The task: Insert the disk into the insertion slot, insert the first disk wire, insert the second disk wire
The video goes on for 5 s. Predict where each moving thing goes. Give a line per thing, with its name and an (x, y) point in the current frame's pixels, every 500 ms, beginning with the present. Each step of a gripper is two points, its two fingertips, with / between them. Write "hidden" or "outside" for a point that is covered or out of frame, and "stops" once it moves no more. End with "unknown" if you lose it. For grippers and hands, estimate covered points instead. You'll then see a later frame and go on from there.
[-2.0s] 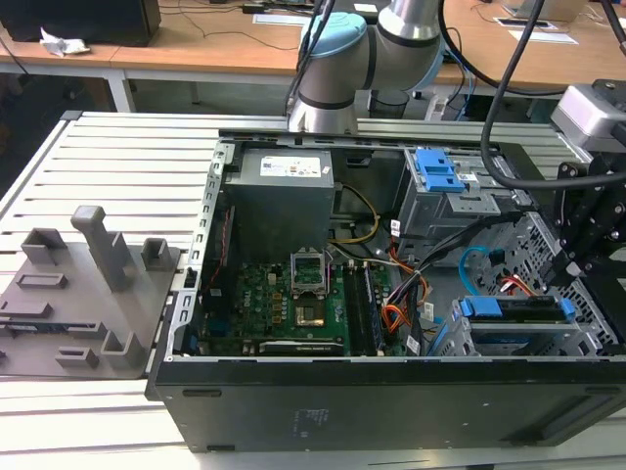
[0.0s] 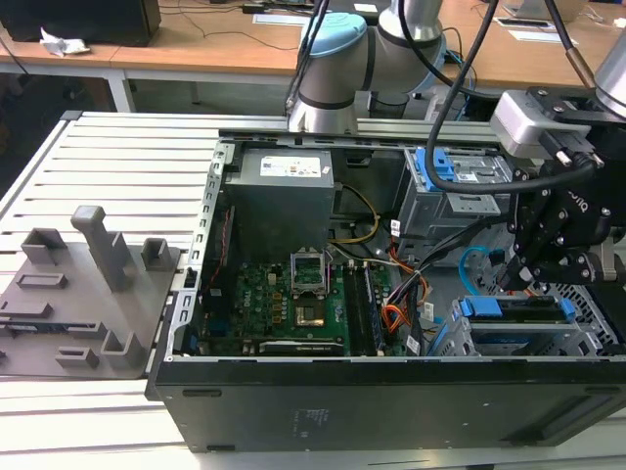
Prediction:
gripper: (513, 280)/(513, 280) (513, 280)/(513, 280) (512, 280)/(512, 280) (511, 280)/(511, 280) (505, 269)/(516, 291) (506, 269)/(518, 291) (530, 267)/(543, 289) (536, 259)/(550, 281) (543, 250)/(557, 273) (546, 245)/(560, 268) (546, 245)/(561, 268)

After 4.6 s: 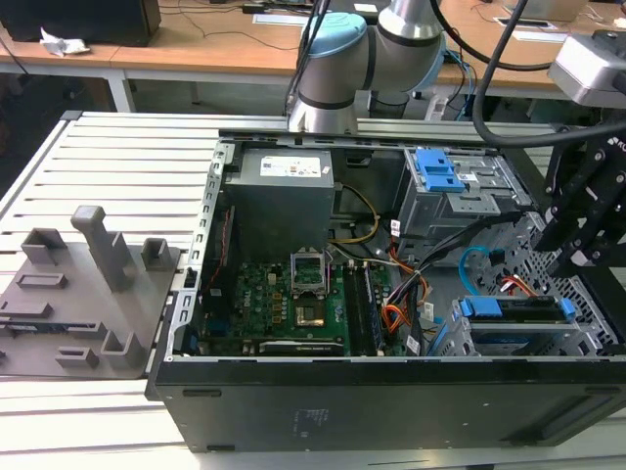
gripper: (546, 245)/(561, 268) (546, 245)/(561, 268) (544, 240)/(565, 272) (542, 236)/(567, 274) (526, 233)/(549, 270) (505, 234)/(526, 270) (491, 238)/(512, 273) (486, 242)/(510, 276) (485, 243)/(509, 277) (487, 246)/(507, 276) (494, 259)/(498, 265)

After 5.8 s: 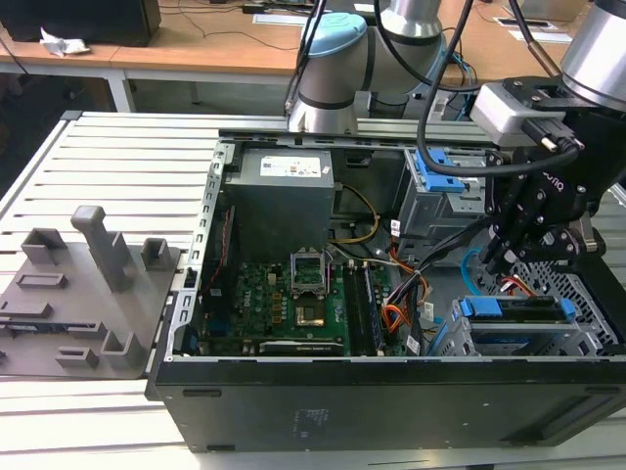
blue SATA cable: (474, 267) (475, 269) (476, 271) (477, 272) (479, 271) (481, 271) (483, 272) (485, 272) (488, 273) (491, 274) (493, 274)
gripper: (495, 260)/(498, 265) (498, 266)/(501, 271) (501, 273)/(504, 278) (500, 273)/(503, 278) (499, 273)/(501, 278) (499, 273)/(500, 278) (499, 272)/(500, 277) (501, 275)/(502, 280) (509, 282)/(510, 287) (514, 284)/(515, 289) (516, 286)/(518, 291)

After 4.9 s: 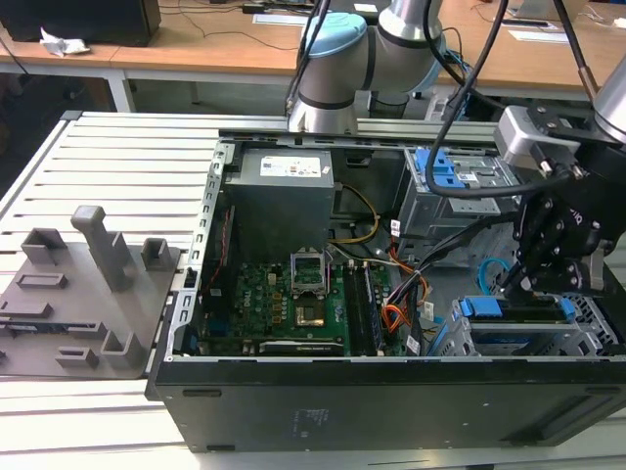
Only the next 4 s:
gripper: (515, 285)/(517, 290) (518, 287)/(520, 292) (519, 287)/(521, 292) (521, 289)/(523, 293) (521, 293)/(523, 298) (520, 295)/(522, 300) (519, 292)/(523, 302) (530, 274)/(534, 284) (533, 273)/(534, 273)

